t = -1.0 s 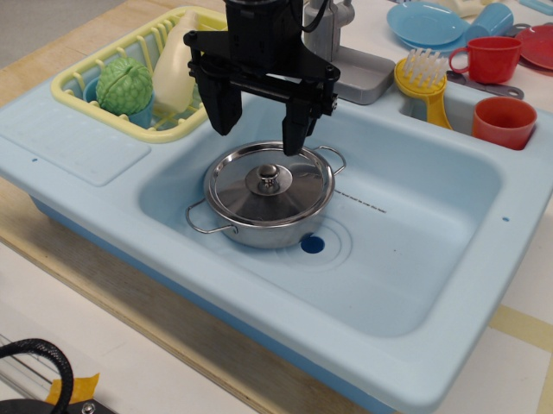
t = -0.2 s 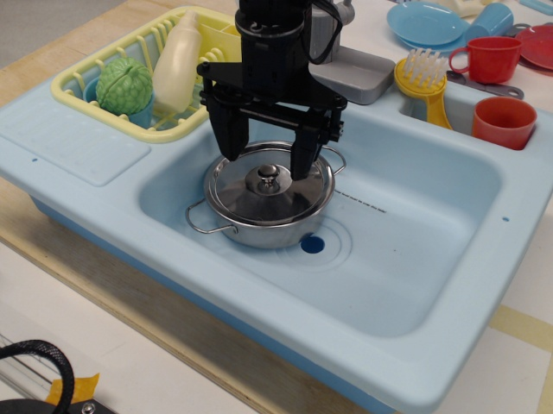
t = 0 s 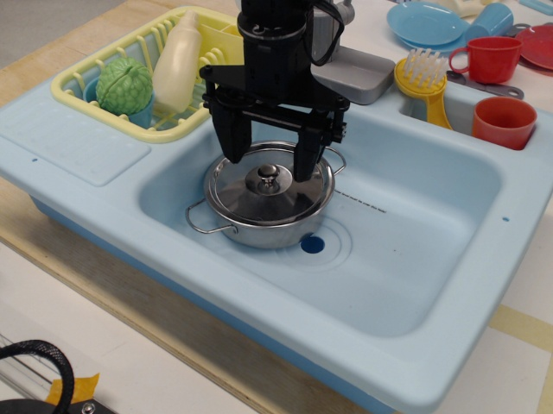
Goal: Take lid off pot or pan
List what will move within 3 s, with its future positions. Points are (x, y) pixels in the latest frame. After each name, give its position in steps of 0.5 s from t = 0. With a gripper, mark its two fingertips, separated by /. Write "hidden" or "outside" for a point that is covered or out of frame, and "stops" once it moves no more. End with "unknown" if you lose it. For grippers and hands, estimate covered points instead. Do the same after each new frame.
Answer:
round steel pot lid: (270, 183) (270, 184) (270, 185) (295, 177) (320, 169) (355, 217) (366, 267)
black robot gripper: (235, 162)/(302, 181) (244, 177)/(290, 189) (253, 191)/(278, 197) (278, 184)/(305, 189) (303, 177)/(331, 181) (336, 225)/(370, 230) (345, 273)/(385, 279)

